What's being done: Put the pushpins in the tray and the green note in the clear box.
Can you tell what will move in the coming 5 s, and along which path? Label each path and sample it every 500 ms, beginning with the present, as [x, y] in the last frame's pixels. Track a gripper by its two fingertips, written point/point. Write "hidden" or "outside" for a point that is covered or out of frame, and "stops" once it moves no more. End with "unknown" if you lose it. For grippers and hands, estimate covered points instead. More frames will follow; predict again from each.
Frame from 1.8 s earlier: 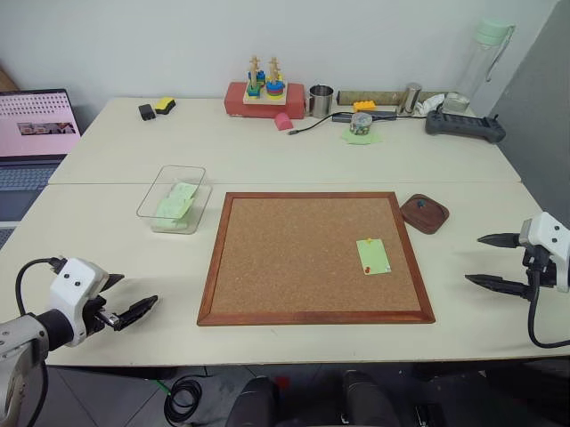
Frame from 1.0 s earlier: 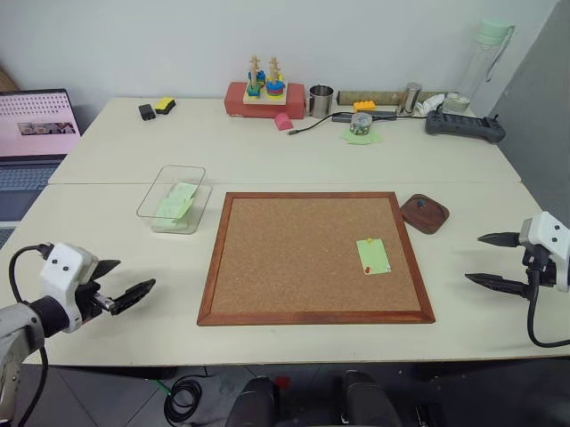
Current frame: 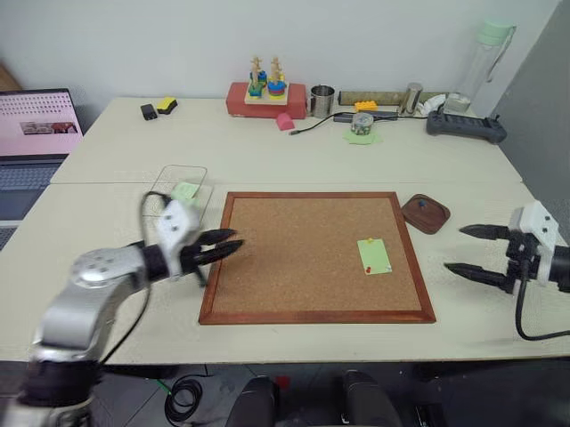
yellow pushpin: [370, 240] [370, 240] [371, 240] [371, 240] [369, 235] [394, 208] hidden hidden hidden [439, 217] [439, 217]
left gripper: [237, 232]/[244, 241] [267, 241]/[272, 248] [298, 249]/[301, 254] [316, 254]/[318, 258] stops
right gripper: [459, 230]/[444, 264] [426, 227]/[414, 257] [393, 225]/[383, 250] [370, 230]/[364, 244] [367, 233]/[365, 237] [392, 206]/[391, 209] [422, 196]/[417, 202] [439, 194]/[422, 205] [412, 220]/[398, 242] [390, 250]/[384, 270] [385, 260]/[383, 268]

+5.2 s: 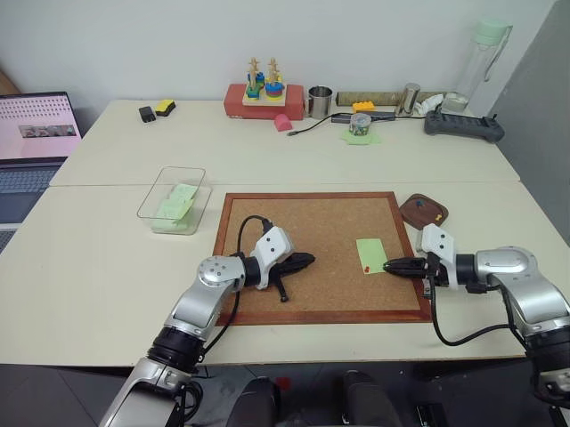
white pushpin: [386, 267] [392, 244] hidden hidden hidden [423, 216] [423, 216] hidden hidden hidden [426, 217]
red pushpin: [367, 270] [367, 270] [367, 270] [367, 270] [365, 270] [365, 270] [364, 269] [365, 248] [369, 244] [394, 230] [425, 209]
left gripper: [313, 255]/[315, 259] [313, 256]/[314, 260] [313, 256]/[314, 260] [313, 256]/[314, 260] [311, 256]/[313, 260] [311, 256]/[313, 260] [311, 256]/[313, 260] [307, 257]/[313, 266] [303, 251]/[320, 267] [315, 241]/[336, 267] [330, 234]/[350, 268]
right gripper: [384, 264]/[383, 268] [390, 242]/[389, 246] [419, 202]/[417, 205] [427, 200]/[416, 208] [377, 245]/[370, 268] [367, 257]/[362, 276] [362, 266]/[362, 270] [363, 246]/[362, 251] [367, 242]/[366, 247] [393, 228]/[392, 232] [427, 203]/[422, 210]

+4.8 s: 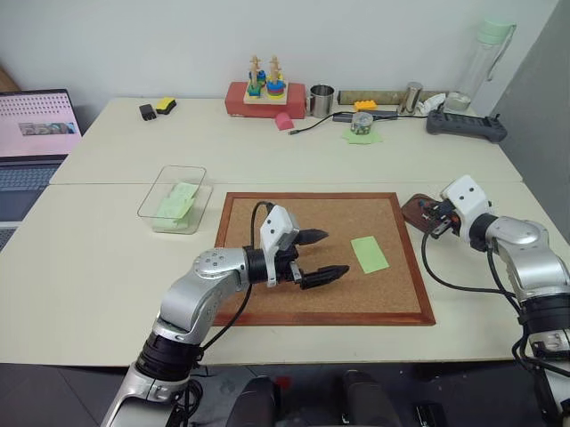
white pushpin: [426, 217] [426, 218] [426, 219] [428, 220] [432, 221] [433, 221] [432, 221] [432, 221] [432, 221] [435, 222] [436, 223]
red pushpin: [425, 209] [425, 210] [426, 210] [428, 211] [432, 213] [433, 213] [432, 213] [432, 213] [432, 213] stops
green paper note: [370, 254] [370, 254] [370, 254] [372, 255] [376, 256] [382, 263] [379, 265] [379, 265] [379, 265] [381, 266] [385, 270]
left gripper: [329, 234]/[349, 268] [331, 233]/[351, 268] [337, 234]/[356, 269] [347, 236]/[364, 267] [356, 240]/[369, 261] [365, 247]/[368, 252] [361, 235]/[361, 238] [358, 236]/[368, 246] [363, 238]/[377, 256] [371, 242]/[383, 259] [378, 249]/[382, 257]
right gripper: [425, 206]/[423, 210] [431, 198]/[420, 209] [422, 212]/[408, 231] [401, 249]/[393, 273] [412, 247]/[401, 270] [416, 246]/[404, 268] [422, 246]/[411, 268] [425, 251]/[415, 274] [429, 258]/[419, 281] stops

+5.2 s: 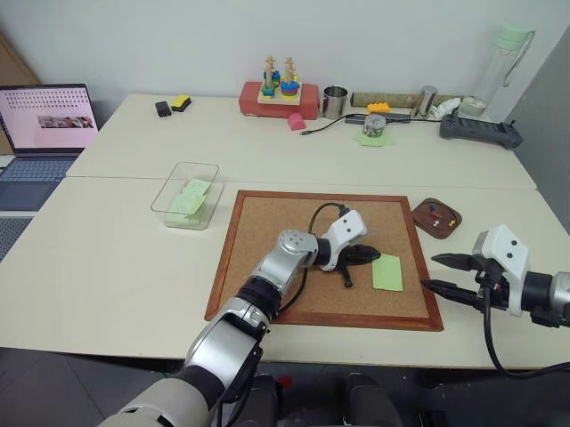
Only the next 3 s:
green paper note: [387, 272] [386, 271] [376, 249] [285, 182] [199, 158] [181, 176] [187, 194]
left gripper: [379, 253]/[380, 255] [379, 250]/[380, 252] [368, 229]/[369, 232] [270, 167]/[271, 170] [182, 145]/[185, 147] [157, 155]/[168, 158] [150, 160]/[174, 164]
right gripper: [431, 258]/[420, 282] [430, 257]/[420, 280] [427, 254]/[417, 277] [399, 215]/[388, 241] [382, 207]/[373, 234] stops

